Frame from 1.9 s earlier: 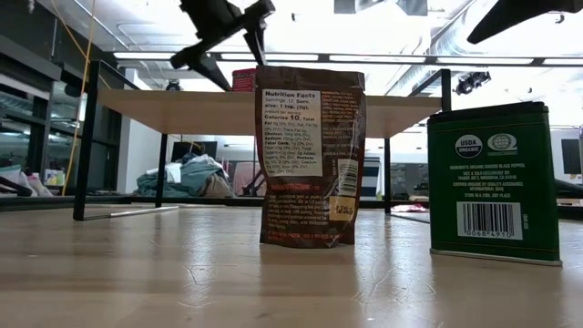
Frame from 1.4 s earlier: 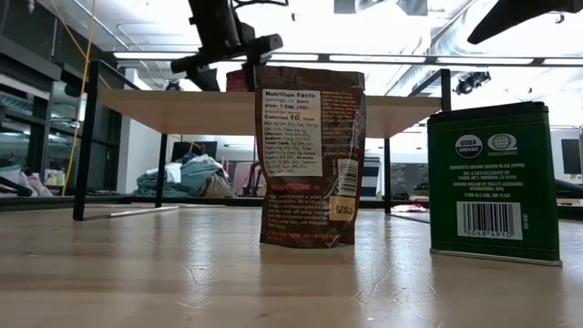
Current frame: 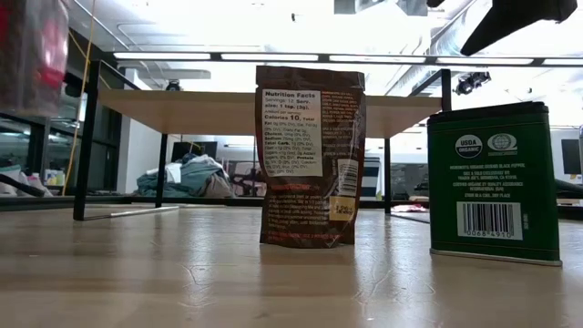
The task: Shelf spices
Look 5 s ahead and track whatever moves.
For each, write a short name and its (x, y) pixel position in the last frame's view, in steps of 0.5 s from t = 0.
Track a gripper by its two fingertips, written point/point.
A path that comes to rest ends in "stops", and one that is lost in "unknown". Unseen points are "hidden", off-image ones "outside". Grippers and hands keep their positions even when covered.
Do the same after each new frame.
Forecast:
red patterned paprika tin: (18, 50) (20, 151) (38, 176) (38, 176) (38, 176) (38, 176) (38, 176) (38, 176) (38, 176) (29, 177) (10, 168)
robot's left gripper: (7, 23)/outside outside (37, 34)/outside (85, 57)/(86, 56) (109, 99)/(109, 99) (130, 112)/(130, 112) outside outside (96, 59)/(96, 59) outside outside
robot's right gripper: (430, 9)/(462, 54) (429, 8)/(461, 54) (435, 7)/(461, 53) (477, 69)/(479, 71) (433, 113)/(433, 113) (408, 124)/(408, 124) (425, 46)/(425, 46) (434, 48)/(434, 48) (437, 50)/(437, 50) stops

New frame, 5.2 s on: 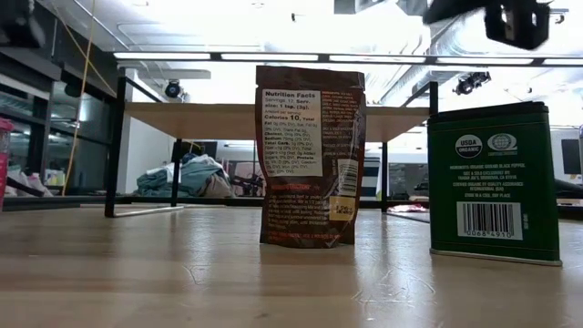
brown seasoning pouch: (310, 157) (310, 157) (310, 157) (310, 157) (363, 153) (436, 154) (466, 153) stops
green black-pepper tin: (492, 184) (492, 184) (492, 184) (492, 184) (492, 184) (522, 184) (541, 183) stops
robot's left gripper: outside (131, 38)/(131, 38) (175, 78)/(175, 78) (232, 176)/(232, 176) (351, 150)/(351, 150) (439, 111)/(439, 111) (282, 58)/(282, 58) outside outside outside (149, 42)/outside
robot's right gripper: (423, 21)/(423, 21) (330, 29)/(330, 29) outside outside outside outside outside outside (462, 17)/(462, 19) outside/(483, 34) outside/(560, 71)

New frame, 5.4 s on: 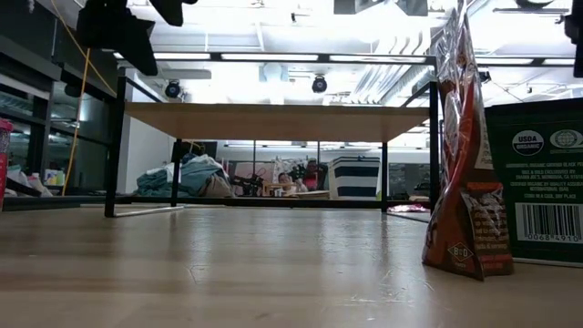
brown seasoning pouch: (466, 153) (466, 153) (466, 153) (466, 153) (466, 153) (455, 153) (353, 52) (216, 16) (184, 36) (177, 64) (175, 76)
robot's left gripper: (152, 53)/(174, 3) (157, 44)/outside (263, 12)/outside outside (389, 59)/outside (376, 111)/(455, 59) (359, 59)/(360, 58) outside (179, 54)/(179, 54) (176, 63)/(181, 63) (173, 50)/(194, 46)
robot's right gripper: (581, 27)/outside (547, 36)/(569, 80) (552, 23)/(575, 72) outside outside outside outside (561, 57)/(580, 91) (538, 63)/(561, 94) stops

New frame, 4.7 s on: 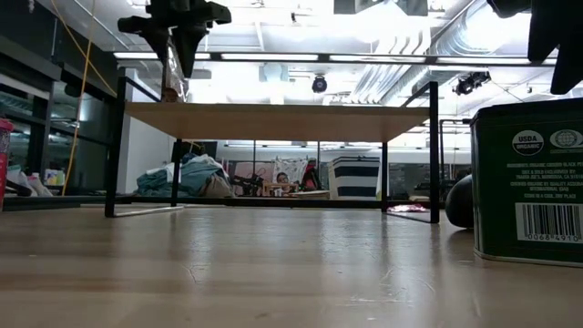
white plastic bottle: hidden hidden hidden hidden hidden hidden hidden (389, 32) (384, 65) (382, 76) (381, 80)
robot's left gripper: (173, 64)/(185, 63) (176, 24)/(199, 14) outside outside outside outside outside stops
robot's right gripper: (536, 63)/(558, 94) (560, 60)/(569, 93) outside/(580, 34) (581, 19)/outside outside outside (541, 3)/(547, 24) (380, 38)/(394, 45) (376, 62)/(390, 68) (358, 70)/(378, 76) (380, 29)/(384, 31)

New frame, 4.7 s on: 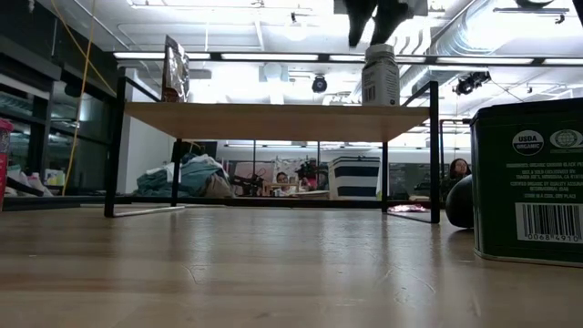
brown seasoning pouch: (175, 76) (175, 76) (175, 76) (165, 76) (148, 76) (135, 77) stops
white plastic bottle: (381, 80) (381, 80) (381, 80) (353, 80) (307, 79) (271, 78) (271, 78) (269, 78) (267, 78) (242, 80) (227, 81)
wooden shelf with black frame: (274, 138) (274, 138) (274, 138) (263, 138) (244, 138) (229, 138) stops
robot's left gripper: outside outside outside outside outside outside outside (336, 2)/(336, 2) (319, 57)/(319, 57) (275, 74)/(275, 74) (263, 78)/(263, 78)
robot's right gripper: (353, 46)/(371, 55) (419, 24)/(420, 24) (432, 71)/(432, 71) (383, 95)/(383, 95) (320, 95)/(320, 95) (315, 87)/(315, 87) (378, 38)/(378, 38) (415, 16)/(415, 16) stops

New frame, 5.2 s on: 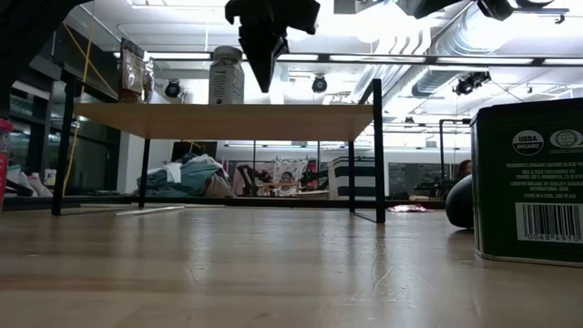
white plastic bottle: (227, 81) (191, 80) (183, 81) (175, 81) stops
robot's left gripper: (263, 76)/(263, 76) (211, 86)/(211, 86) (213, 86)/(213, 86) (203, 87)/(203, 87) (206, 50)/(206, 50) outside outside outside outside outside outside
robot's right gripper: (415, 17)/(415, 17) (417, 19)/(417, 19) (417, 19)/(417, 19) (417, 19)/(417, 19) (419, 20)/(419, 20) (424, 25)/(424, 25) (424, 25)/(425, 25) (424, 25)/(424, 25) (425, 22)/(426, 24) outside/(481, 23) (555, 45)/(519, 106)

